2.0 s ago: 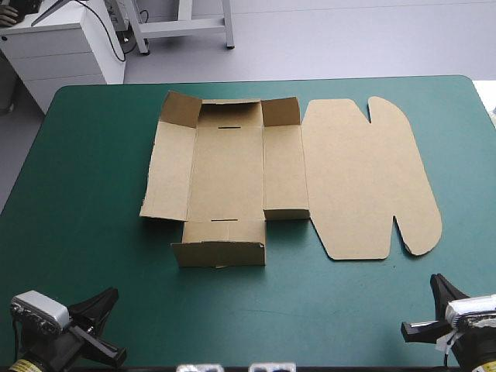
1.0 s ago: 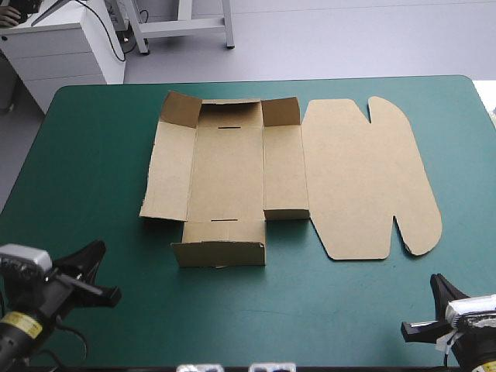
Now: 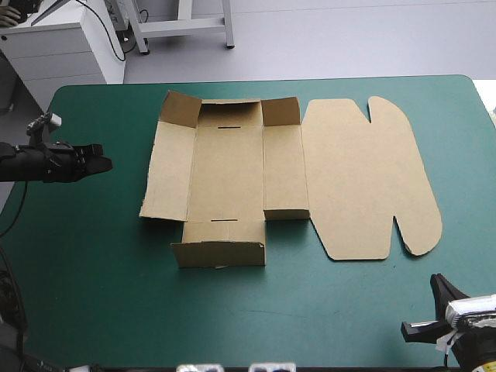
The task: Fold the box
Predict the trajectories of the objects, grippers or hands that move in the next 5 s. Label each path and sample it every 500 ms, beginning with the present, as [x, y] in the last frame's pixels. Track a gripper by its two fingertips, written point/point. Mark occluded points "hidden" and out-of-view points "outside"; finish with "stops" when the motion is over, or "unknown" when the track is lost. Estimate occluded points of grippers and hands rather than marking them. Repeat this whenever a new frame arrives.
brown cardboard box: [290, 177] [290, 177] [290, 176] [287, 176] [276, 174] [279, 189] [292, 232] [294, 238] [298, 247] [296, 251] [294, 252]
left gripper: [110, 161]/[112, 166] [141, 173]/[136, 178] [164, 187]/[154, 192] [173, 196]/[162, 202] [161, 180]/[157, 183] [166, 158]/[160, 160] [193, 152]/[190, 149] [225, 136]/[224, 131] [240, 149]/[240, 142] [238, 164]/[239, 157] [236, 167]/[237, 159]
right gripper: [432, 276]/[439, 274] [432, 276]/[439, 274] [432, 276]/[439, 274] [432, 276]/[439, 274] [432, 276]/[439, 274] [432, 276]/[439, 274] [432, 276]/[439, 274] [432, 276]/[439, 274] [432, 276]/[439, 274] [434, 273]/[441, 271] [432, 232]/[439, 230]

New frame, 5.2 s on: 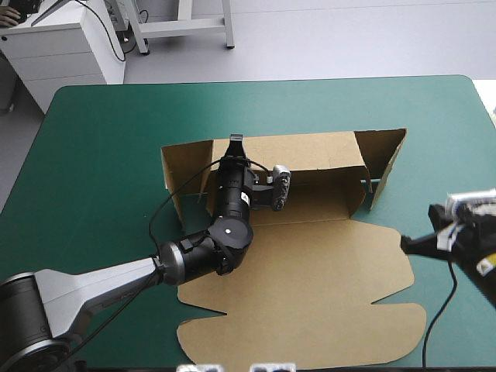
right gripper: [430, 208]/[436, 205] [382, 104]/[386, 101] [373, 118]/[376, 114] [373, 142]/[376, 139] [376, 166]/[378, 162] [363, 194]/[364, 189] [360, 199]/[361, 193] [355, 207]/[360, 200] [357, 202]/[366, 195] [346, 204]/[361, 194] [341, 204]/[359, 192]

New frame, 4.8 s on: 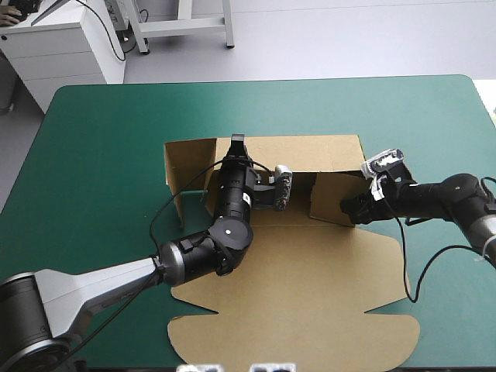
left gripper: [237, 167]/[238, 159] [237, 167]/[238, 159] [237, 167]/[238, 159] [239, 167]/[240, 159] [241, 167]/[242, 160] [244, 169]/[248, 151] [253, 179]/[258, 140] [256, 197]/[253, 143] [254, 216]/[238, 154] [253, 235]/[223, 165] [194, 215]/[202, 170]
right gripper: [340, 205]/[359, 193] [343, 201]/[360, 191] [343, 200]/[361, 191] [343, 199]/[367, 189] [347, 196]/[366, 188] [353, 192]/[362, 188] [344, 184]/[351, 181] [338, 178]/[344, 175] [337, 176]/[343, 173] stops

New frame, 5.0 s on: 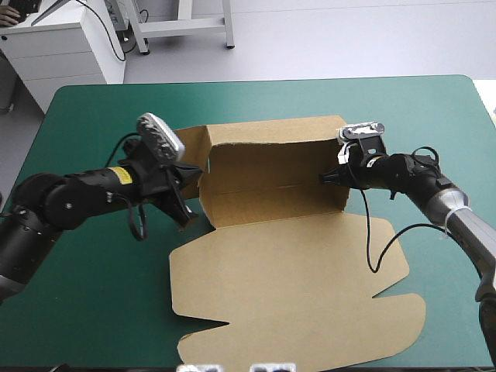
brown cardboard box: [285, 249] [286, 249] [294, 256] [284, 251] [284, 243] [284, 240] [284, 240] [284, 241] [283, 241] [283, 230] [285, 203]
left gripper: [192, 215]/[201, 170] [115, 155]/[116, 149] [92, 163]/[89, 149] [93, 160]/[91, 145] [98, 152]/[98, 146] [98, 152]/[98, 146] [99, 153]/[99, 147] [100, 154]/[99, 148] [101, 155]/[100, 149] [104, 156]/[103, 150] [111, 160]/[109, 154]
right gripper: [336, 174]/[343, 170] [338, 174]/[344, 171] [349, 180]/[355, 177] [344, 177]/[350, 175] [338, 170]/[344, 168] [331, 167]/[337, 166] [329, 172]/[343, 170] [326, 177]/[349, 175] [328, 182]/[348, 180] [338, 174]/[345, 172] [351, 149]/[358, 147]

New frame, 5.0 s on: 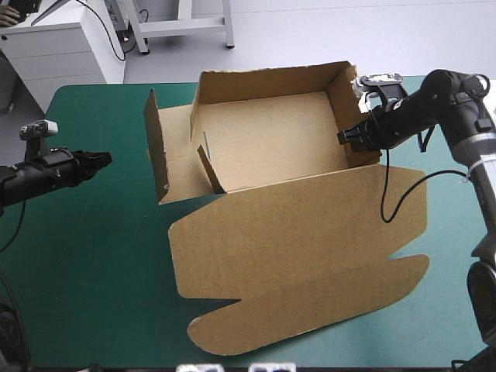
brown cardboard box: [285, 202] [274, 207] [292, 210] [294, 208] [295, 209] [296, 208] [296, 203] [289, 200] [293, 198] [288, 188] [288, 186]
left gripper: [111, 160]/[109, 154] [153, 164]/[152, 159] [193, 157]/[193, 152] [197, 150]/[196, 142] [204, 151]/[204, 144] [205, 156]/[212, 148] [209, 161]/[221, 156] [210, 165]/[224, 161] [213, 169]/[231, 163] [205, 161]/[223, 159] [195, 157]/[203, 155]
right gripper: [352, 148]/[358, 146] [341, 148]/[347, 146] [344, 151]/[351, 149] [345, 151]/[351, 149] [345, 151]/[351, 149] [345, 150]/[351, 147] [339, 143]/[346, 141] [333, 138]/[339, 135] [337, 137]/[343, 135] [333, 131]/[339, 128] [332, 127]/[339, 125]

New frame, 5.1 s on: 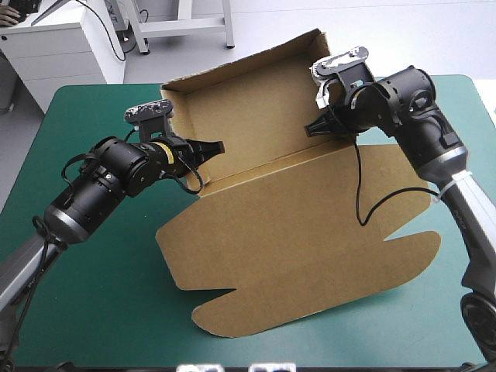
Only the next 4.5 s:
brown cardboard box: [288, 186] [287, 195] [284, 215] [282, 234] [283, 234] [283, 232] [282, 232] [282, 232] [281, 232] [285, 234]
left gripper: [194, 157]/[201, 154] [195, 155]/[201, 153] [202, 163]/[208, 163] [208, 181]/[214, 181] [204, 181]/[221, 182] [186, 181]/[216, 183] [156, 189]/[180, 191] [127, 197]/[144, 198] [108, 223]/[117, 226] [109, 267]/[113, 270]
right gripper: [332, 127]/[339, 125] [334, 135]/[340, 133] [333, 153]/[339, 152] [329, 172]/[335, 171] [324, 172]/[340, 170] [315, 168]/[346, 163] [318, 167]/[348, 162] [320, 166]/[350, 161] [320, 169]/[349, 164] [323, 174]/[341, 170]

